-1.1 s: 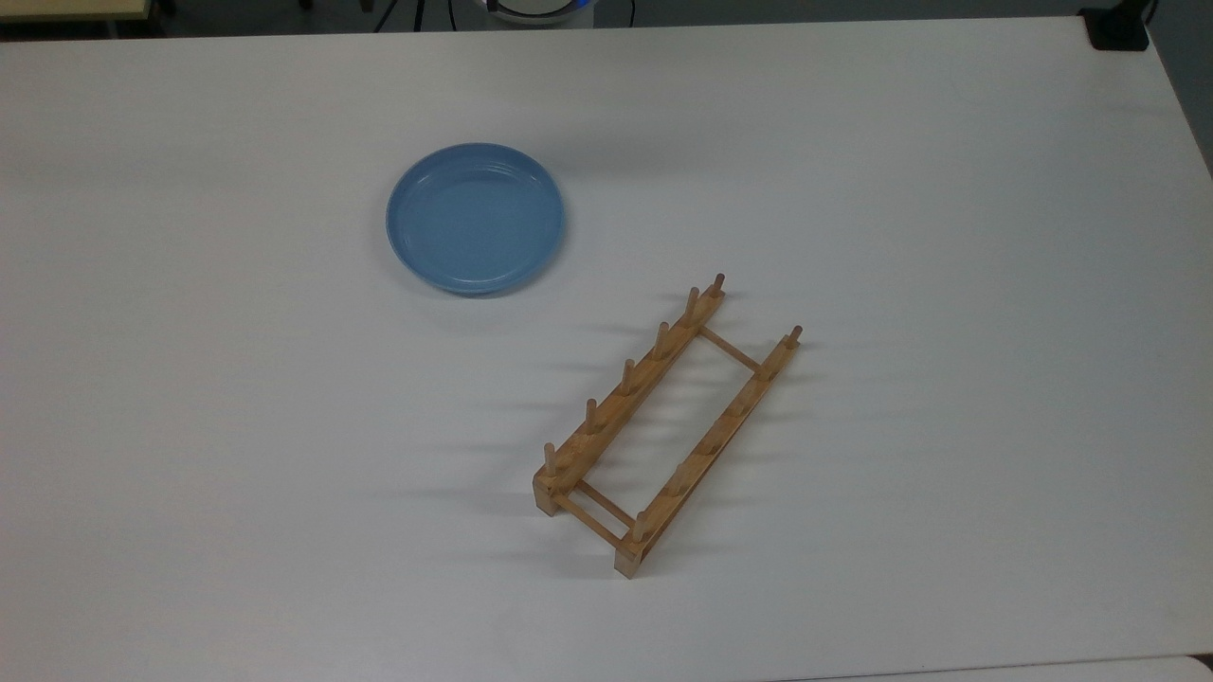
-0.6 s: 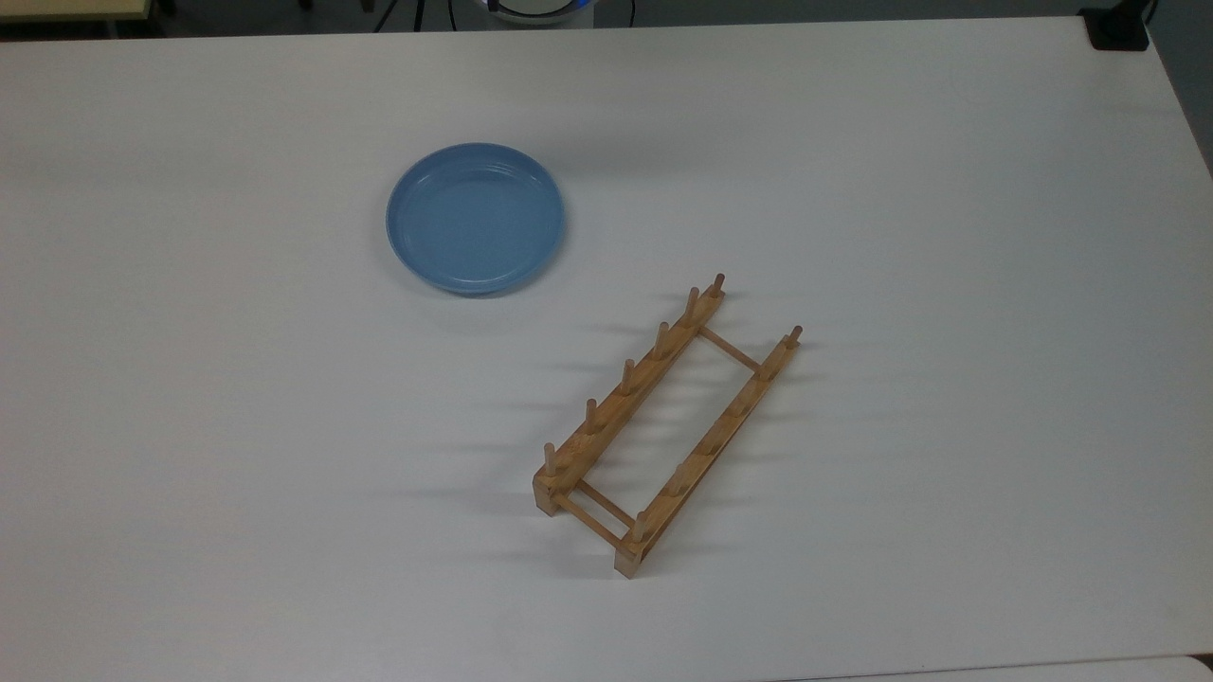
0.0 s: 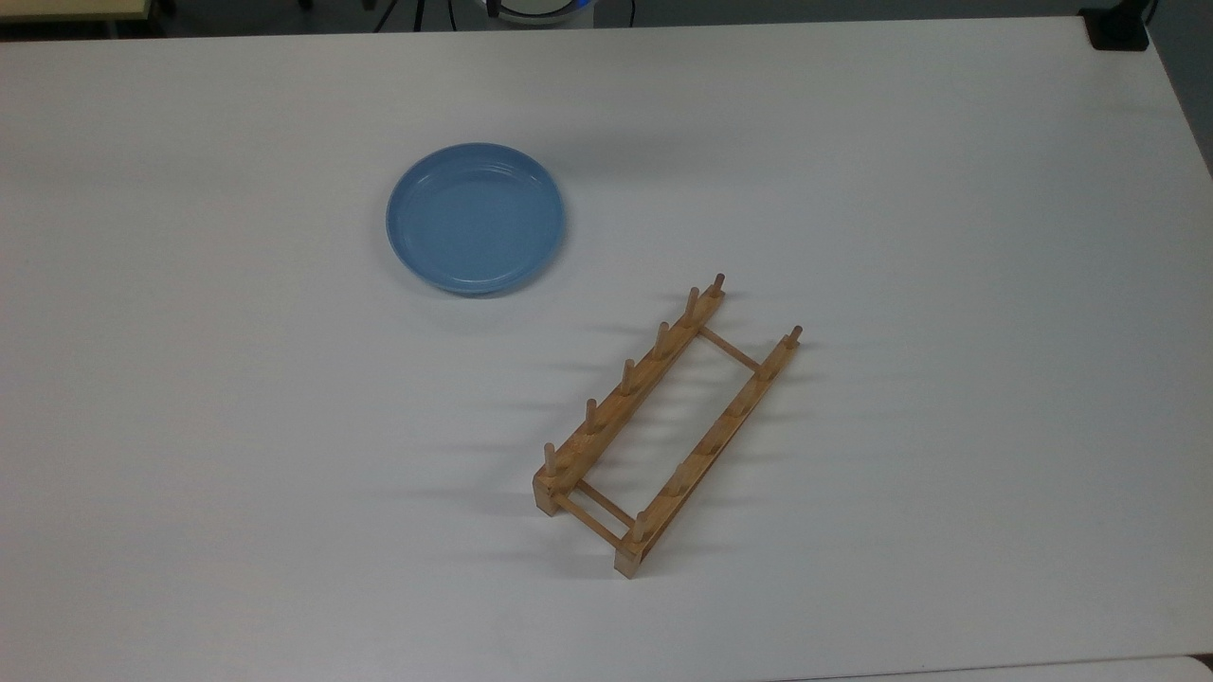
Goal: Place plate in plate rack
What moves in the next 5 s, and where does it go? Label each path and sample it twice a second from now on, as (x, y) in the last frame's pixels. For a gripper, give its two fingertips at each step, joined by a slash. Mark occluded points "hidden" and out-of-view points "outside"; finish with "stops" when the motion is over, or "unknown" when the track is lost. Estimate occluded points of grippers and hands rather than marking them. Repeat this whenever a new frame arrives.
blue plate: (476, 218) (476, 218) (476, 218) (476, 218) (476, 218) (474, 222) (469, 239) (459, 256) (435, 275) (483, 276) (588, 287)
black two-finger gripper: (370, 8)/(493, 17) (346, 37)/(465, 59) (300, 134)/(407, 161) (301, 202)/(399, 213) (315, 237)/(404, 239) (342, 247)/(407, 247) (377, 256)/(391, 254) (365, 255)/(378, 253) (338, 241)/(352, 238) (368, 219)/(384, 215) (474, 209)/(493, 201)

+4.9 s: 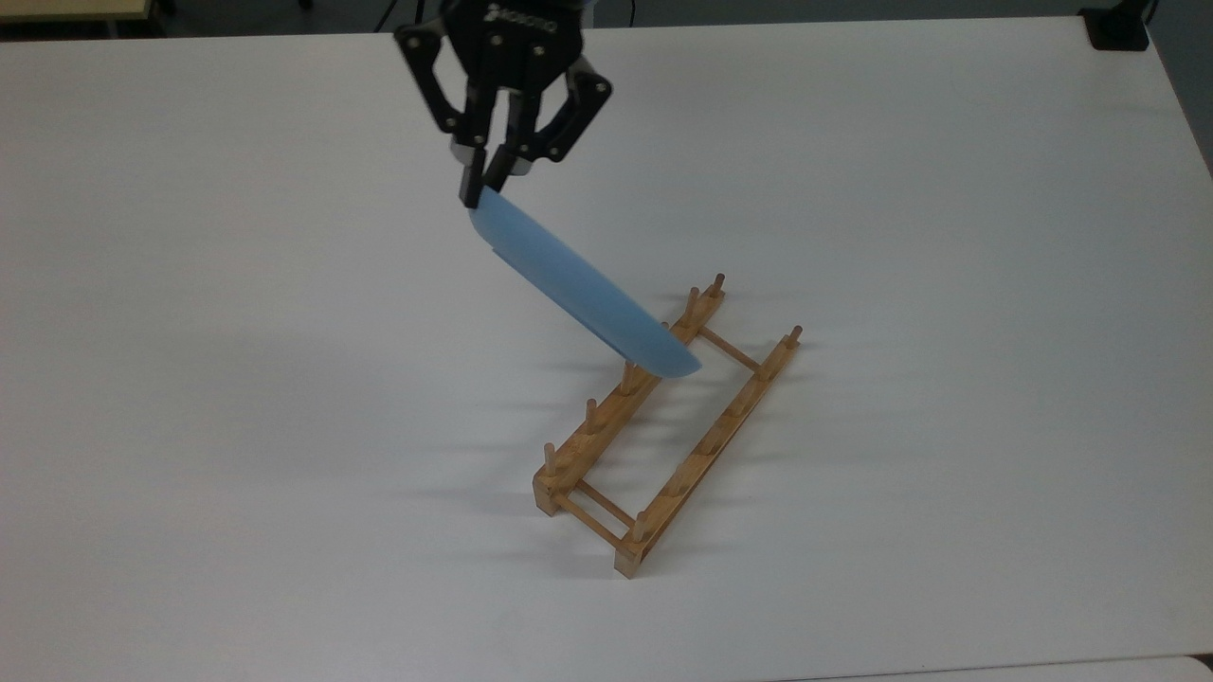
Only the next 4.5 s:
blue plate: (584, 282) (616, 324) (641, 364) (669, 366) (661, 389) (657, 408) stops
black two-finger gripper: (468, 205)/(487, 197) (521, 242)/(538, 233) (559, 290)/(576, 281) (594, 300)/(609, 291) (586, 320)/(608, 315) (574, 319)/(631, 333) (551, 267)/(654, 303) (565, 134)/(688, 182) (508, 10)/(639, 41) outside

